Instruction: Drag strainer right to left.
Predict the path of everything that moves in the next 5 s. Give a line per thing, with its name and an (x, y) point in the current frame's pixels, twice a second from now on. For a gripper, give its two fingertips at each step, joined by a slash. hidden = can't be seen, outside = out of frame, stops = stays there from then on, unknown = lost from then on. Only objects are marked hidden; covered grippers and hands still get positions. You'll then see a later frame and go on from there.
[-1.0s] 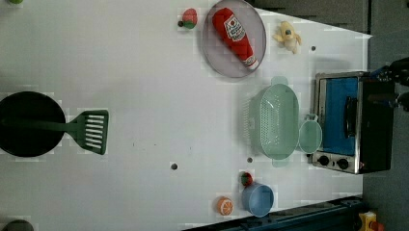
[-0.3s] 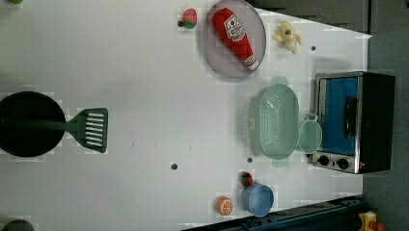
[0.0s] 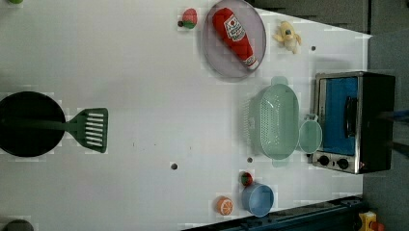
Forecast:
green oval strainer: (274, 121) (274, 121) (274, 121) (273, 122) (269, 124) (255, 124) (243, 120) (224, 124) (210, 125) (194, 120) (177, 125)
black robot gripper: (378, 115)/(386, 144) (284, 132)/(296, 158) (271, 105)/(274, 132) (259, 117)/(261, 144) (256, 115)/(257, 142) (242, 115)/(243, 143) (228, 108)/(227, 136) (209, 114)/(213, 142) (194, 114)/(197, 142) (175, 104)/(177, 134) (153, 111)/(158, 142)

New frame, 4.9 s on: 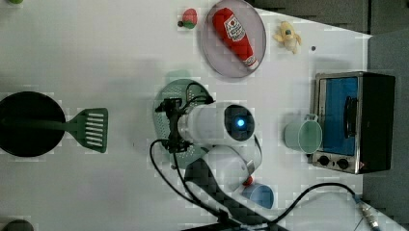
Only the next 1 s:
green oval strainer: (181, 123) (165, 130) (163, 129)
black robot gripper: (157, 110)/(162, 140) (141, 115)/(147, 147) (152, 121)/(160, 151)

